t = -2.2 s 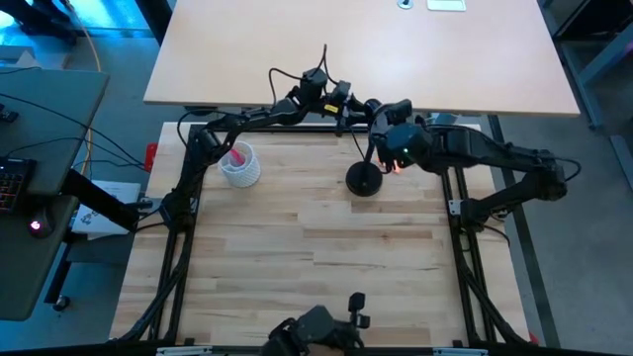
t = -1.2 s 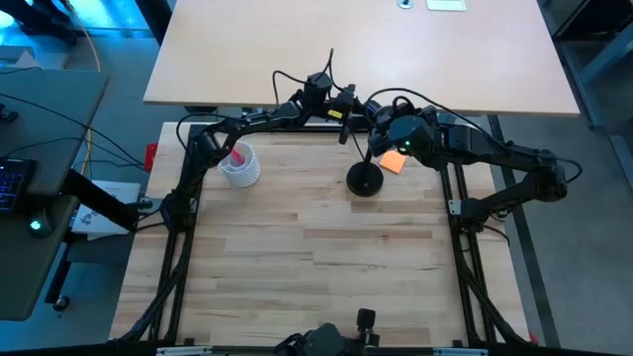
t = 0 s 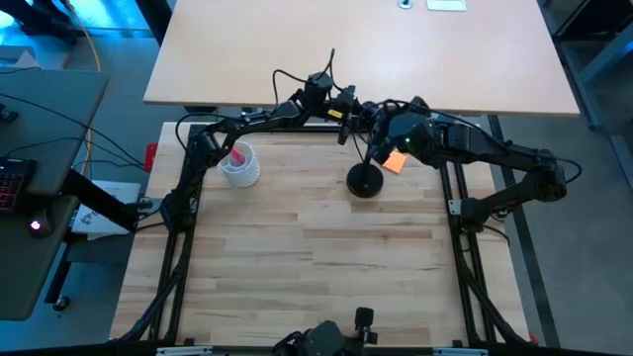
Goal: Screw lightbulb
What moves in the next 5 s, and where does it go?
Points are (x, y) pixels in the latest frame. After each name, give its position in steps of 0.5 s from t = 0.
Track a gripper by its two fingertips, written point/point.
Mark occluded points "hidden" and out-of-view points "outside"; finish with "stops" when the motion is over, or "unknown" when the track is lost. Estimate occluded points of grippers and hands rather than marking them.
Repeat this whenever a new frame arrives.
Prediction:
robot's left gripper: (376, 118)/(375, 127) (376, 118)/(375, 127) (377, 120)/(376, 130) (377, 123)/(376, 132) (378, 125)/(377, 134) (377, 121)/(375, 131) (369, 128)/(367, 137) (359, 106)/(357, 115) (357, 99)/(356, 108) (361, 94)/(359, 104) (365, 99)/(363, 109)
robot's right gripper: (372, 128)/(387, 111) (372, 127)/(388, 111) (374, 107)/(393, 102) (379, 112)/(399, 104) (386, 143)/(400, 125) (399, 144)/(396, 126) (403, 147)/(401, 128) (399, 146)/(398, 127) (393, 140)/(396, 119) (394, 135)/(397, 114) (394, 128)/(394, 108)

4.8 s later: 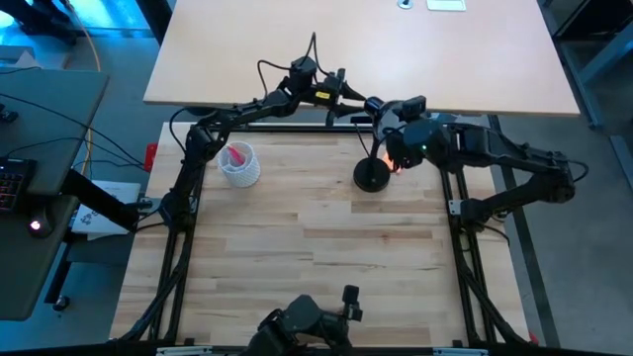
robot's left gripper: (364, 99)/(362, 109) (367, 101)/(365, 112) (369, 103)/(367, 113) (369, 103)/(367, 113) (369, 104)/(366, 114) (369, 105)/(366, 114) (369, 105)/(366, 115) (369, 105)/(367, 115) (370, 108)/(368, 118) stops
robot's right gripper: (393, 131)/(393, 111) (393, 129)/(393, 108) (386, 126)/(395, 105) (381, 116)/(399, 105) (380, 117)/(397, 106) (387, 116)/(404, 104) (399, 135)/(402, 113) (395, 130)/(390, 112) (382, 124)/(397, 106) (382, 119)/(399, 105) (387, 131)/(402, 112)

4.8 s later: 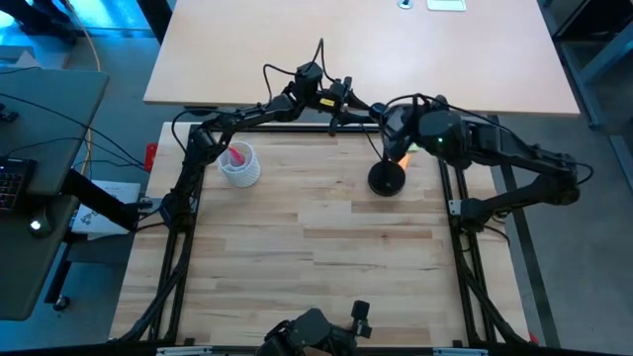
robot's right gripper: (385, 124)/(401, 108) (391, 139)/(401, 118) (408, 142)/(406, 122) (415, 137)/(415, 117) (413, 130)/(407, 112) (405, 128)/(402, 109) (395, 124)/(407, 105) (402, 138)/(411, 118) (410, 138)/(418, 117) (412, 139)/(412, 119) (408, 132)/(406, 113)

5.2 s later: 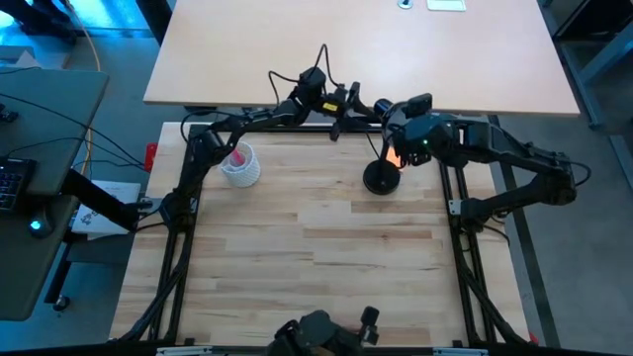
robot's right gripper: (403, 129)/(402, 110) (402, 130)/(402, 110) (398, 128)/(400, 108) (391, 123)/(404, 104) (390, 118)/(407, 105) (397, 127)/(398, 106) (397, 118)/(393, 100) (390, 115)/(401, 96) (385, 113)/(402, 98) (397, 127)/(395, 108) (395, 118)/(395, 98)

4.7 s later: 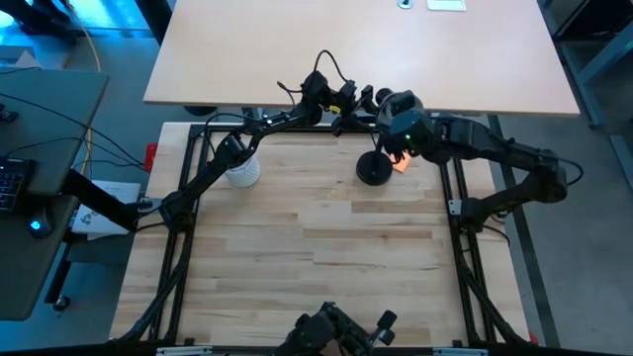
robot's right gripper: (400, 121)/(394, 104) (389, 116)/(397, 96) (382, 114)/(398, 99) (395, 121)/(393, 102) (398, 117)/(394, 98) (383, 112)/(397, 95) (381, 108)/(399, 97) (383, 115)/(399, 101) (384, 119)/(399, 102) stops

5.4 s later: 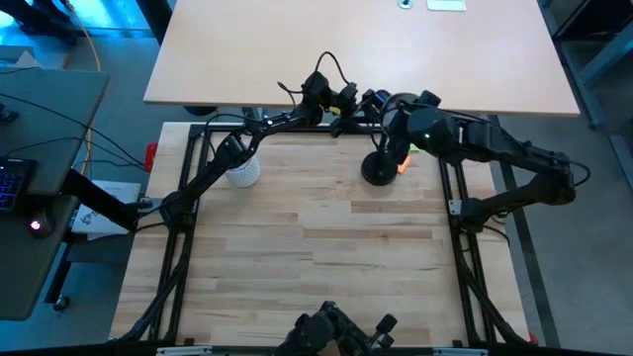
robot's left gripper: (382, 120)/(371, 132) (374, 119)/(362, 129) (370, 118)/(359, 126) (372, 127)/(361, 133) (381, 148)/(372, 151) (389, 167)/(387, 170) (372, 190)/(372, 192) (365, 193)/(365, 195) (352, 194)/(352, 197) (342, 191)/(343, 194) (330, 185)/(330, 187)
robot's right gripper: (385, 128)/(396, 108) (397, 145)/(410, 126) (399, 192)/(411, 175) (389, 206)/(402, 193) (388, 207)/(401, 192) (388, 205)/(401, 191) (387, 204)/(401, 191) stops

